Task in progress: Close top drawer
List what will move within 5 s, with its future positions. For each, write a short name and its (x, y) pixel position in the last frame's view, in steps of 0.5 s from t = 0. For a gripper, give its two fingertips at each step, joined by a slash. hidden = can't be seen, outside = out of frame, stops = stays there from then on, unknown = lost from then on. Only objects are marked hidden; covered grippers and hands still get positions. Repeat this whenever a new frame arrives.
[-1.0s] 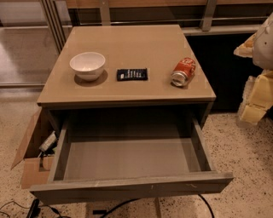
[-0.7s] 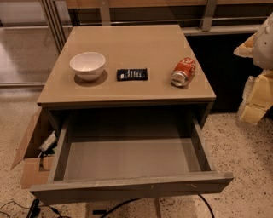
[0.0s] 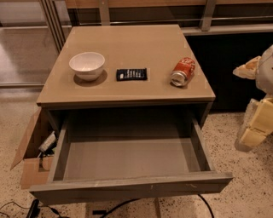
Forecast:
gray wooden drawer: (131, 155) (131, 155) (131, 155) (131, 155) (131, 155) (131, 155) (131, 155) (131, 155) (131, 155) (131, 152) (130, 143)
robot gripper with yellow fingers: (233, 72)/(238, 149) (224, 116)/(224, 165) (216, 144)/(217, 167) (211, 163)/(213, 169) (200, 174)/(201, 179) (186, 187)/(186, 192) (175, 197)/(176, 202) (174, 200)/(174, 205) (173, 200)/(173, 205) (171, 188)/(168, 209) (172, 162)/(163, 216)

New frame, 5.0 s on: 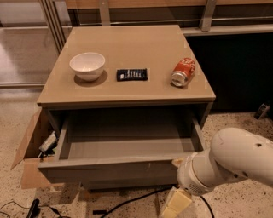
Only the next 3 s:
gray wooden drawer: (130, 143) (129, 138) (129, 137) (129, 137) (129, 133) (128, 128) (128, 123)
robot gripper with yellow fingers: (172, 162)/(163, 216) (163, 159)/(157, 187) (161, 159)/(156, 175) (161, 160)/(157, 172) (156, 155)/(152, 172) (150, 147)/(143, 173) (143, 138)/(135, 175)

